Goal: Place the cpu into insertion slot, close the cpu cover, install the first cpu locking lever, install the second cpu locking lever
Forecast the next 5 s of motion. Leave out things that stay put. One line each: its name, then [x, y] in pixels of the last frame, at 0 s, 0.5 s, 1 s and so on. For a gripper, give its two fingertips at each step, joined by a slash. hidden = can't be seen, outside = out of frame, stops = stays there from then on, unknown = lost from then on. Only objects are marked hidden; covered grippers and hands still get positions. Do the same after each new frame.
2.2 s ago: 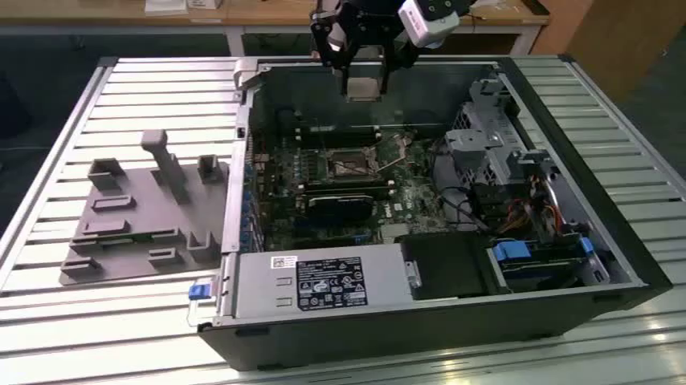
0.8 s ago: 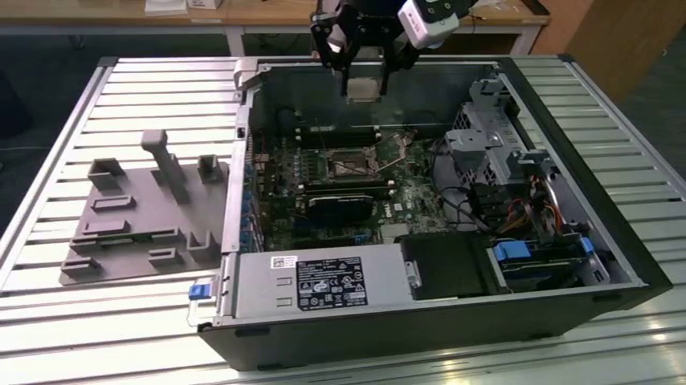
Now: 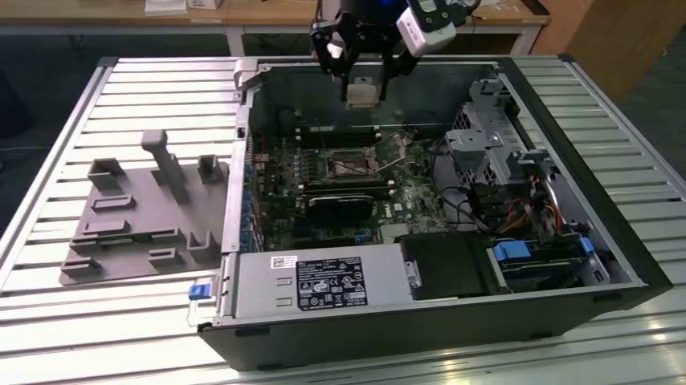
silver cpu chip: [362, 95] [362, 98] [362, 101] [361, 104] [361, 106] [361, 108] [361, 110] [361, 112] stops
gripper: [377, 103]/[346, 103] [377, 106]/[346, 106] [376, 108]/[346, 109] [376, 111]/[346, 111] [376, 113]/[346, 114] [376, 116]/[346, 116] [376, 117]/[346, 117] [376, 119]/[347, 118] [377, 121]/[347, 118] stops

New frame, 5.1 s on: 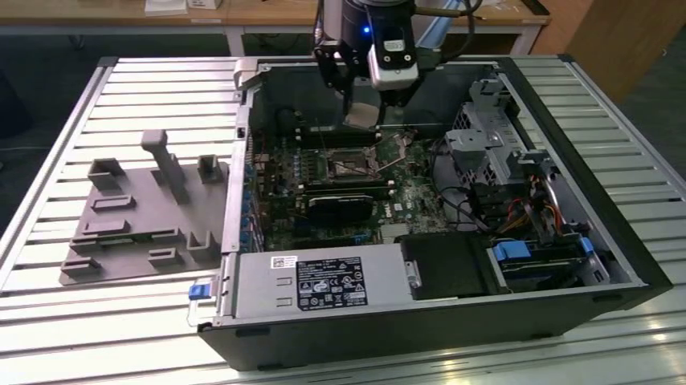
gripper: [379, 126]/[350, 119] [379, 128]/[352, 118] [379, 129]/[353, 118] [380, 130]/[354, 118] [380, 132]/[355, 118] [380, 134]/[357, 119] [380, 135]/[358, 120] [379, 136]/[359, 120] [379, 138]/[361, 120] [378, 140]/[362, 122] [377, 143]/[364, 124]

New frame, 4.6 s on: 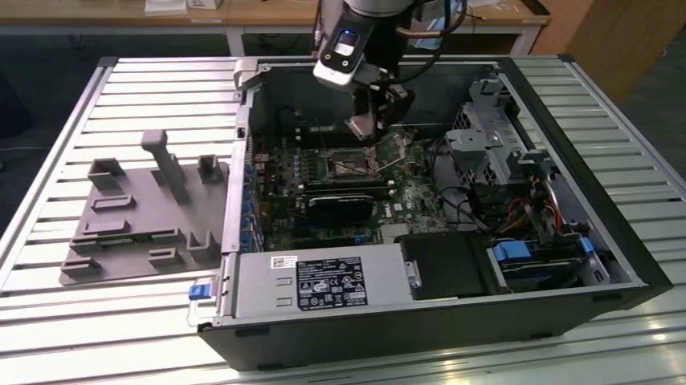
silver cpu chip: [366, 126] [366, 128] [366, 131] [365, 133] [363, 136] [363, 137] [361, 139] [359, 141] [359, 144] stops
gripper: [378, 141]/[362, 122] [377, 144]/[364, 125] [376, 147]/[365, 128] [374, 151]/[366, 130] [372, 153]/[364, 133] [370, 155]/[363, 135] [367, 157]/[361, 137] [365, 159]/[360, 139] [364, 160]/[359, 141] stops

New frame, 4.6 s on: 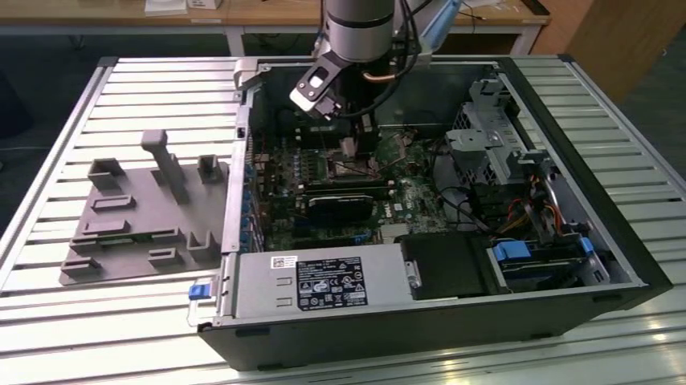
silver cpu chip: [357, 148] [357, 150] [356, 152] [356, 154] [356, 156] [355, 158] [355, 159] stops
gripper: [362, 162]/[357, 143] [361, 165]/[356, 146] [360, 168]/[356, 148] [360, 170]/[356, 151] [359, 173]/[355, 154] [358, 174]/[354, 155] stops

